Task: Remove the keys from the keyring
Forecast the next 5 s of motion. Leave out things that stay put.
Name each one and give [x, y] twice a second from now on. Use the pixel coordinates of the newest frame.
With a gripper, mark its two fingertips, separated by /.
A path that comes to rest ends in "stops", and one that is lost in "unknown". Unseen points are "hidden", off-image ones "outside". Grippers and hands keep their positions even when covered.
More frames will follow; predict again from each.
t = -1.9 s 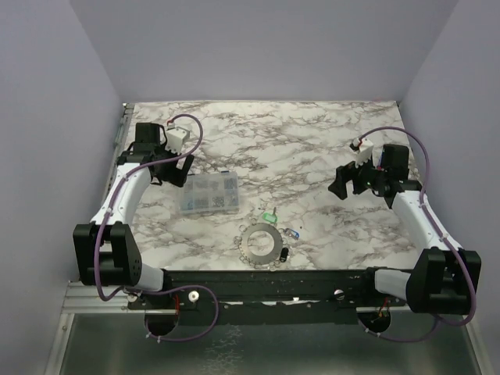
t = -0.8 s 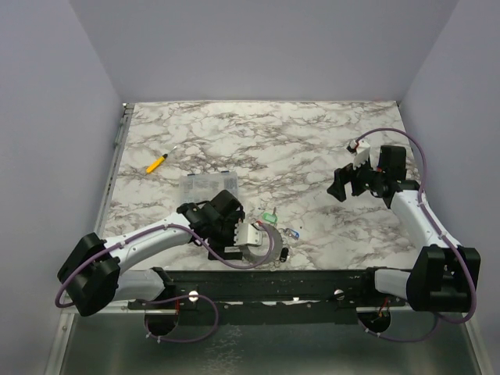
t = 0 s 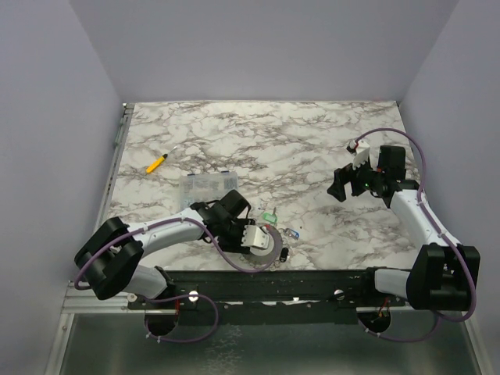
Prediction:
large metal keyring with keys: [262, 244] [262, 244] [271, 237] [273, 223] [282, 195] [295, 177] [295, 177] [296, 166] [293, 156] [286, 157] [283, 162]
key with green tag: [270, 216] [270, 216] [281, 214] [280, 213] [273, 200] [284, 180] [282, 183] [281, 173] [277, 163] [267, 168] [263, 176]
robot's left gripper: [240, 235]/[236, 250] [241, 241]/[241, 241] [257, 224]/[257, 224] [270, 203]/[270, 203] [280, 170]/[281, 170] [293, 157]/[293, 157] [294, 158]/[294, 158] [278, 149]/[292, 140] [240, 137]/[257, 145] [254, 163]/[260, 179] [263, 166]/[266, 180]
robot's right gripper: [328, 190]/[347, 178] [325, 192]/[344, 180] [317, 193]/[333, 174] [303, 207]/[316, 183] [297, 208]/[309, 182] [297, 186]/[315, 163] [298, 176]/[305, 168] [300, 167]/[301, 166] [300, 152]/[301, 151] [292, 158]/[293, 156] [288, 165]/[289, 163]

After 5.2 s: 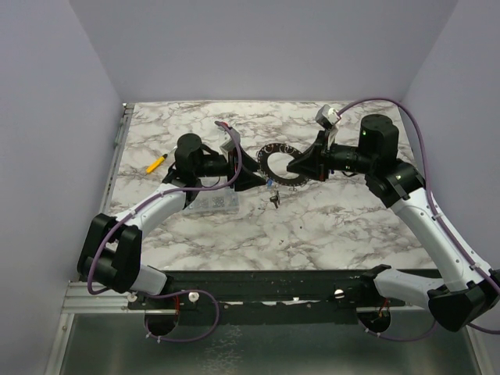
large metal keyring with keys: [283, 164] [284, 163] [288, 163] [284, 170] [257, 186] [289, 209] [271, 220] [270, 226] [272, 219] [269, 214] [264, 210]
key with green tag: [262, 178] [263, 179] [267, 181] [276, 185] hidden hidden hidden hidden hidden hidden hidden
robot's left gripper: [264, 169]/[266, 181] [267, 177]/[267, 180] [266, 178]/[266, 178] [258, 167]/[258, 168] [255, 169]/[255, 170] [264, 180]/[263, 181] [264, 186]/[264, 187] [269, 191]/[268, 192] [273, 192]/[273, 192] [278, 190]/[278, 191] [276, 187]/[276, 187]
robot's right gripper: [288, 166]/[288, 164] [289, 165]/[290, 163] [294, 161]/[294, 160] [294, 171]/[295, 170] [292, 187]/[300, 174] [298, 195]/[306, 172] [298, 195]/[303, 177] [292, 195]/[293, 182] [282, 201]/[282, 190] [276, 201]/[277, 194] [281, 193]/[281, 193]

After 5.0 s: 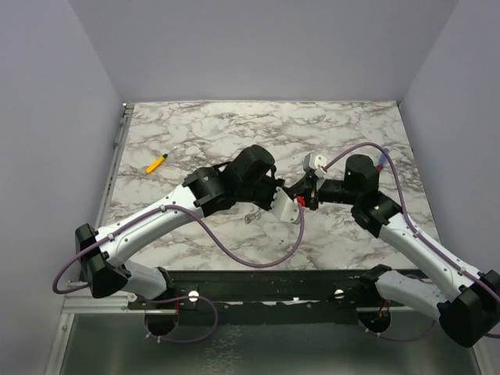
large metal keyring with keys: [264, 210] [267, 212] [273, 213] [260, 210] [264, 208] [276, 213] [264, 202] [253, 188] [261, 192] [259, 198] [256, 193]
robot's left gripper: [276, 187]/[276, 188] [269, 188]/[269, 189] [267, 189]/[267, 190] [266, 185]/[266, 186] [266, 188]/[266, 189] [269, 193]/[269, 194] [265, 186]/[265, 186] [257, 176]/[258, 176] [259, 182]/[259, 181] [257, 180]/[257, 179] [254, 173]/[254, 173]
robot's right gripper: [281, 194]/[281, 193] [278, 189]/[278, 189] [273, 184]/[273, 184] [274, 192]/[274, 192] [274, 194]/[274, 193] [273, 198]/[274, 184] [297, 184]/[308, 159] [301, 197]/[312, 173] [297, 192]/[303, 171] [284, 196]/[290, 180] [269, 189]/[272, 176]

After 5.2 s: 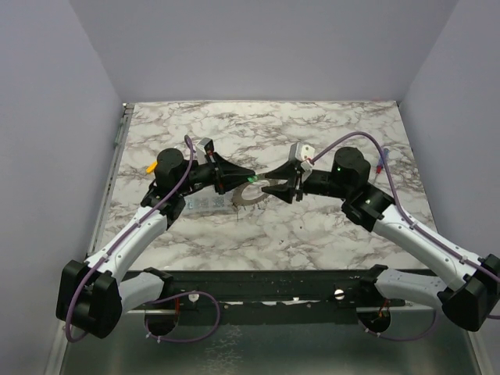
large metal keyring with keys: [255, 191] [248, 191] [250, 186] [252, 191] [253, 188] [254, 185] [260, 187] [264, 190] [265, 198] [256, 203] [250, 202]
key with green tag: [252, 179] [253, 178] [255, 177] [255, 176] [255, 175] [255, 174] [258, 179] [259, 185] [255, 193] hidden hidden
robot's left gripper: [254, 172]/[254, 172] [256, 171]/[256, 171] [258, 169]/[257, 169] [258, 169]/[257, 168] [258, 168]/[258, 168] [258, 167]/[258, 167] [261, 171]/[261, 171] [262, 175]/[262, 174] [256, 189]/[257, 188] [251, 191]/[251, 191] [245, 182]/[245, 183]
robot's right gripper: [261, 189]/[264, 176] [254, 179]/[257, 166] [250, 177]/[253, 167] [249, 176]/[253, 162] [250, 175]/[253, 164] [252, 170]/[252, 169] [265, 175]/[266, 174] [268, 175]/[268, 175] [267, 184]/[267, 184] [266, 200]/[270, 187] [279, 186]/[284, 173]

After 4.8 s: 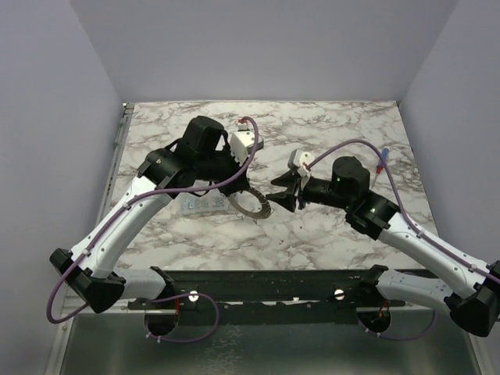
large metal keyring with keys: [249, 202] [251, 202] [255, 202] [250, 212] [256, 213] [250, 214] [253, 210] [260, 209] [251, 214] [249, 213] [245, 209]
key with green tag: hidden [234, 190] [241, 195] [244, 208] [249, 206] [250, 202] stops
robot's left gripper: [248, 185]/[249, 186] [242, 184]/[243, 184] [247, 190]/[248, 190] [250, 204]/[250, 204] [255, 202]/[255, 201] stops
robot's right gripper: [266, 195]/[271, 181] [284, 189]/[289, 178] [280, 195]/[283, 185] [267, 198]/[268, 189] [262, 204]/[262, 192] [255, 205]/[255, 192] [254, 196]/[254, 195] [261, 193]/[261, 193] [260, 201]/[261, 192] [252, 205]/[252, 193] [248, 199]/[250, 188]

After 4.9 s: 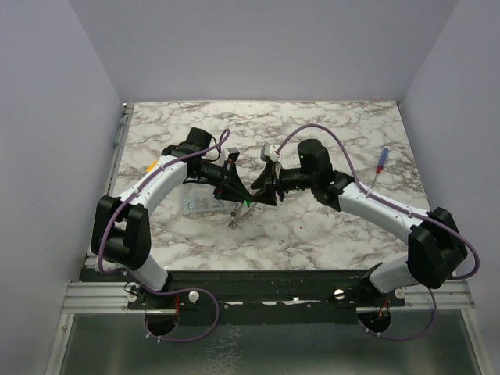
large metal keyring with keys: [245, 209] [245, 211] [249, 210] [254, 208] [259, 203] [260, 198] [277, 183] [293, 185] [297, 183] stops
key with green tag: [246, 203] [246, 203] [246, 203] [247, 202] [245, 206] [243, 203] [228, 175] [237, 184] [253, 193] [263, 199] [263, 198]
robot's left gripper: [252, 200]/[253, 199] [253, 200]/[253, 199] [252, 199]/[252, 198] [252, 198]/[252, 198] [249, 203]/[250, 202] [247, 199]/[248, 199] [230, 166]/[231, 166] [247, 183]/[247, 184] [264, 195]/[264, 196] [257, 192]/[276, 196] [241, 154]/[259, 166]
robot's right gripper: [249, 199]/[250, 188] [248, 200]/[249, 188] [251, 191]/[251, 191] [255, 192]/[255, 192] [260, 188]/[260, 188] [266, 186]/[266, 186] [283, 175]/[283, 175] [301, 167]/[301, 167] [307, 168]/[307, 167] stops

